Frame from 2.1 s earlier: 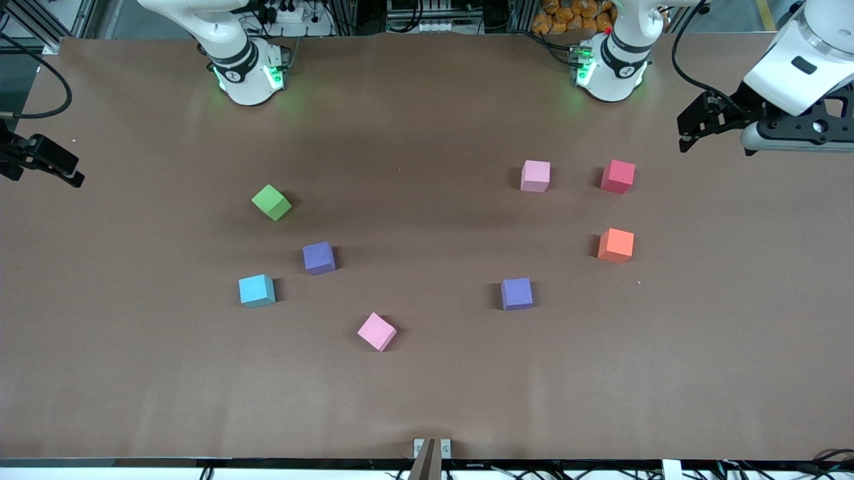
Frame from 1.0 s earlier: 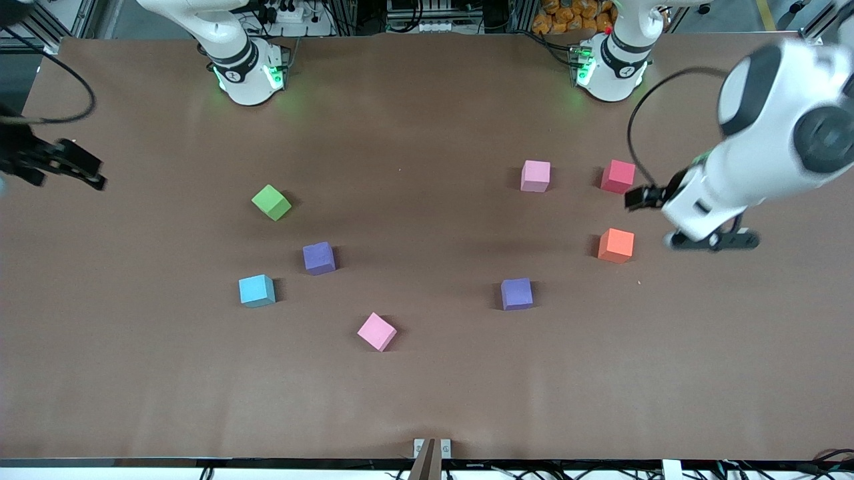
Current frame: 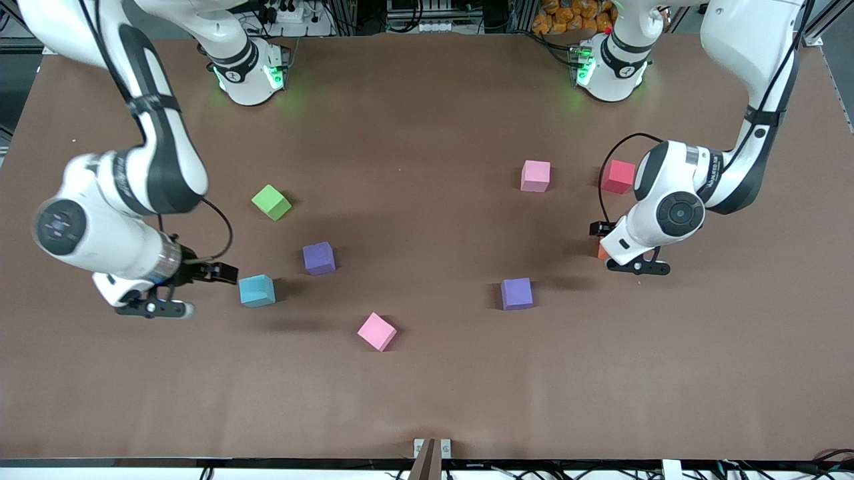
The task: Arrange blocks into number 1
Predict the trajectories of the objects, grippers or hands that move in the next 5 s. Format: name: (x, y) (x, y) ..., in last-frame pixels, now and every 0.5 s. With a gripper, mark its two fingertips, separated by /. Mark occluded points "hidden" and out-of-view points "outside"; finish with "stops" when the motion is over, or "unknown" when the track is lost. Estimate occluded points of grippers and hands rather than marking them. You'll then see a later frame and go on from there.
orange block: (615, 245) (615, 245) (615, 245) (615, 245) (595, 238) (526, 211) (440, 171) (419, 156) stops
cyan block: (256, 291) (256, 291) (256, 291) (256, 291) (256, 291) (256, 291) (251, 292) (238, 285) (284, 252) (331, 219) (386, 194)
robot's left gripper: (600, 234)/(637, 237) (609, 238)/(645, 243) (603, 245)/(639, 250) (605, 247)/(637, 252) (596, 247)/(620, 249) (509, 213)/(533, 212) (419, 163)/(441, 162) (403, 149)/(430, 148) (437, 211)/(471, 201) (506, 269)/(541, 257) (512, 294)/(547, 283)
robot's right gripper: (194, 279)/(234, 280) (217, 283)/(254, 285) (227, 282)/(263, 282) (230, 286)/(265, 286) (235, 288)/(270, 286) (237, 292)/(271, 289) (241, 295)/(263, 293) (223, 281)/(247, 281) (230, 253)/(253, 255) (304, 223)/(328, 223) (393, 180)/(415, 179)

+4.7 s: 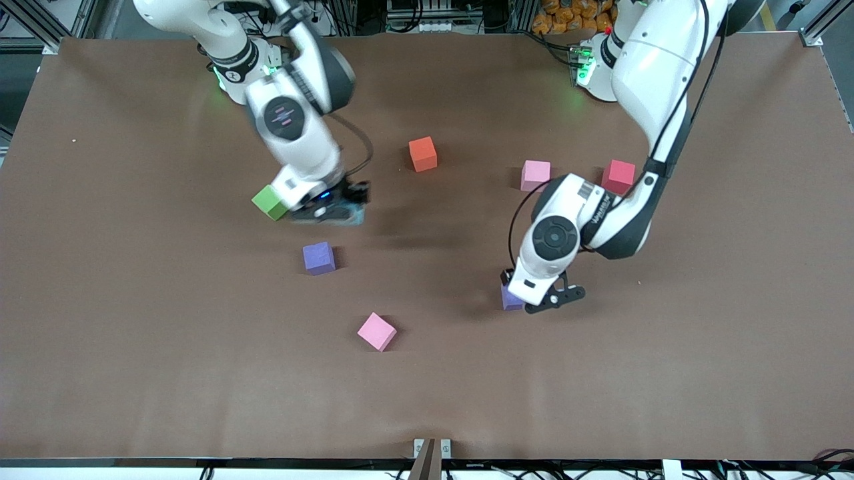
cyan block: (346, 209) (404, 187) (426, 179) (427, 174) (427, 172) (427, 171) (426, 169) hidden hidden hidden hidden
purple block: (516, 293) (515, 296) (514, 298) hidden (508, 300) (505, 297) hidden (430, 205) (429, 199) (428, 193) (426, 186)
robot's left gripper: (514, 281)/(549, 270) (512, 296)/(546, 285) (509, 304)/(544, 292) (493, 307)/(526, 296) (492, 307)/(524, 296) (493, 304)/(514, 297) (440, 254)/(460, 249) (418, 206)/(437, 203) (409, 201)/(428, 198) (413, 196)/(432, 193) (416, 187)/(435, 185)
robot's right gripper: (335, 206)/(359, 206) (406, 177)/(427, 177) (416, 177)/(437, 176) (417, 172)/(437, 171) (416, 169)/(438, 167) (398, 172)/(432, 172) (315, 228)/(350, 225) (276, 261)/(310, 255) (291, 267)/(325, 260) (303, 261)/(336, 253) (302, 262)/(333, 255)

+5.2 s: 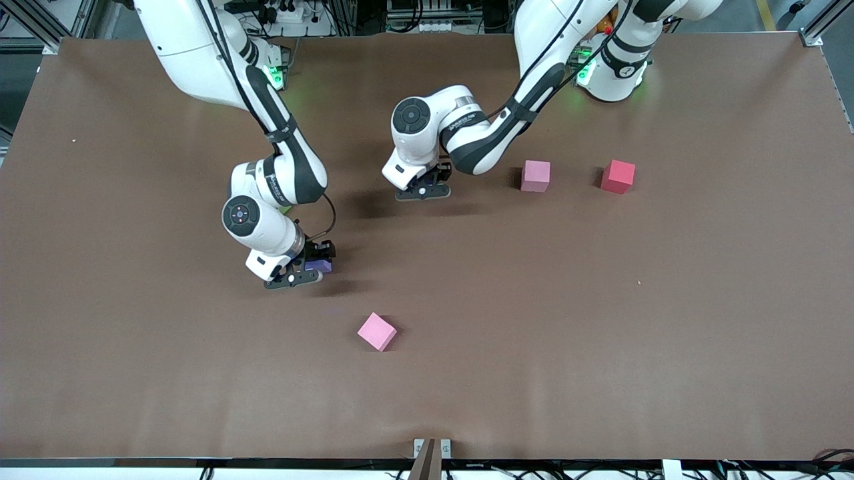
purple block: (316, 259) (309, 262) (308, 249) (374, 217) (414, 201) (421, 199) stops
pink block: (535, 176) (535, 176) (535, 176) (535, 176) hidden hidden hidden (539, 189) (531, 186) (493, 150) (440, 93)
robot's left gripper: (414, 185)/(433, 183) (405, 178)/(434, 176) (441, 217)/(476, 208) (487, 213)/(521, 205) (512, 203)/(546, 199) (524, 185)/(559, 182) (518, 174)/(551, 172) (517, 173)/(550, 171) (519, 175)/(542, 175) (478, 142)/(499, 140) (424, 82)/(445, 79)
robot's right gripper: (305, 263)/(329, 258) (300, 266)/(321, 263) (302, 250)/(324, 249) (370, 216)/(392, 214) (401, 208)/(423, 206) (411, 204)/(431, 202) (412, 200)/(436, 197) (396, 214)/(431, 212) (315, 231)/(355, 233) (201, 219)/(247, 225) (106, 199)/(157, 206)

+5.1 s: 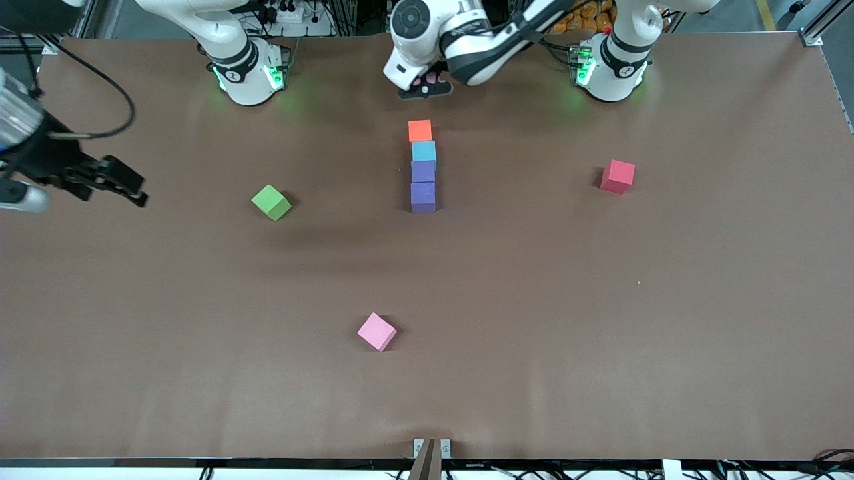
pink block: (428, 80) (424, 101) (420, 113) (420, 113) (420, 113) (420, 113) hidden hidden hidden (420, 112) (420, 112)
robot's left gripper: (414, 76)/(435, 73) (411, 97)/(430, 93) (406, 110)/(425, 106) (405, 113)/(424, 108) (406, 113)/(425, 108) (408, 112)/(427, 108) (405, 122)/(435, 115) (415, 149)/(449, 136) (525, 245)/(562, 224) (626, 254)/(668, 237) (632, 224)/(677, 211)
robot's right gripper: (90, 197)/(142, 202) (50, 187)/(106, 190) (49, 185)/(105, 188) (45, 181)/(101, 185) (46, 176)/(103, 180) (47, 173)/(103, 177) (45, 172)/(101, 176) (30, 171)/(87, 176) (18, 169)/(75, 175) stops

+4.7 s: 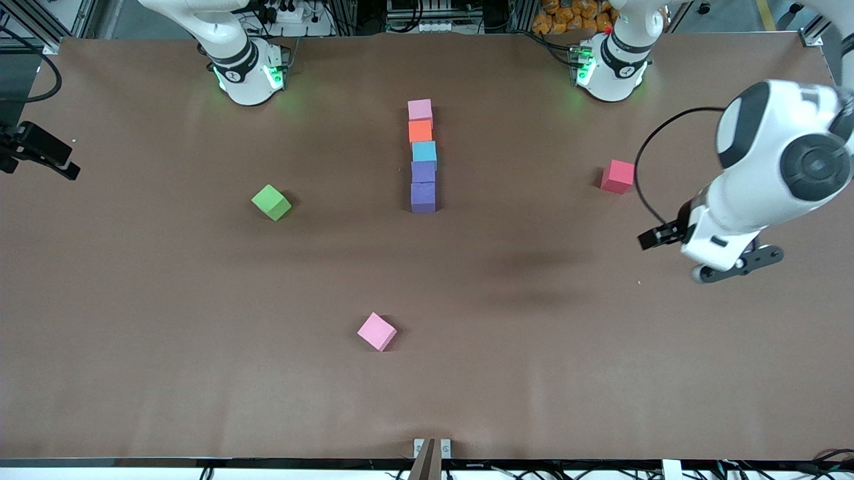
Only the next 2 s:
robot's left gripper: (647, 244)/(691, 230) (630, 218)/(676, 206) (671, 199)/(721, 194) (704, 163)/(761, 164) (719, 152)/(779, 152)

